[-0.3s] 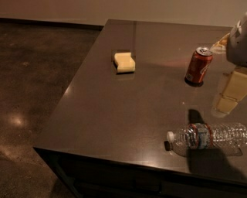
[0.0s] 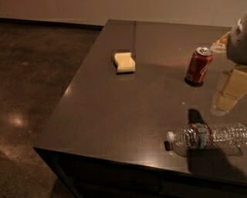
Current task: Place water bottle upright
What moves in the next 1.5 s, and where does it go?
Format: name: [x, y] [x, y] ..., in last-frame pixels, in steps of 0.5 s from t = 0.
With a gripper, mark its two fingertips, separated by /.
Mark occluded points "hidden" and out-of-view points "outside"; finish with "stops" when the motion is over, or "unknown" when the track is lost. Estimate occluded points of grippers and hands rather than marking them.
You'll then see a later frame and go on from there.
robot gripper with beige fingers: [217, 112]/[212, 49] [199, 101]/[205, 44] [183, 92]/[198, 41] [179, 92]/[193, 42]

